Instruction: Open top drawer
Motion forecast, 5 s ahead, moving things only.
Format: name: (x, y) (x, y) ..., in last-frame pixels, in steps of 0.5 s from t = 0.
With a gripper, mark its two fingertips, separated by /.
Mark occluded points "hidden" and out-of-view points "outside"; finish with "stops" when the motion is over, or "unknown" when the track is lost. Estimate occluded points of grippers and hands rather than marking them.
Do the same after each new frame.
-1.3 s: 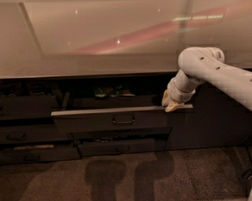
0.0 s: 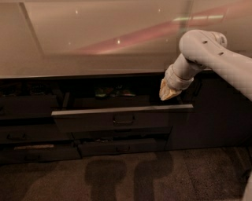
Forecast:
gray drawer with metal handle: (123, 109) (123, 109) (123, 109) (123, 109) (123, 110) (123, 117) (124, 124) (124, 124) (124, 124) (124, 125) (124, 129)
green snack bag: (115, 88) (115, 88) (115, 88) (115, 89) (115, 89) (114, 96) (114, 104) (114, 104) (114, 104) (114, 105) (114, 109)
robot gripper: (161, 98)/(163, 100) (159, 96)/(160, 98) (157, 99)/(159, 101) (157, 103)/(159, 105) (156, 104)/(159, 106) (157, 112)/(159, 115) (157, 119)/(159, 121) (156, 118)/(157, 120) (154, 120)/(156, 122) (153, 123)/(155, 126) (150, 129)/(152, 132)

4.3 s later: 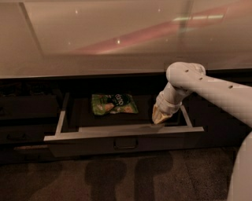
gray drawer with metal handle: (124, 124) (124, 128) (124, 131) (124, 131) (124, 131) (125, 132) (125, 137) (125, 138) (125, 141) (125, 145) (126, 149)
green snack bag: (114, 104) (114, 108) (114, 110) (114, 110) (114, 110) (114, 112) (115, 117) (115, 118) (115, 122) (115, 126) (115, 130)
robot gripper: (154, 121)/(156, 124) (151, 127)/(153, 130) (150, 129)/(152, 132) (149, 132)/(151, 134) (149, 132)/(152, 135) (146, 127)/(155, 138) (139, 113)/(165, 146) (139, 115)/(165, 149) (139, 122)/(166, 155) (141, 124)/(169, 161) (143, 126)/(172, 166)

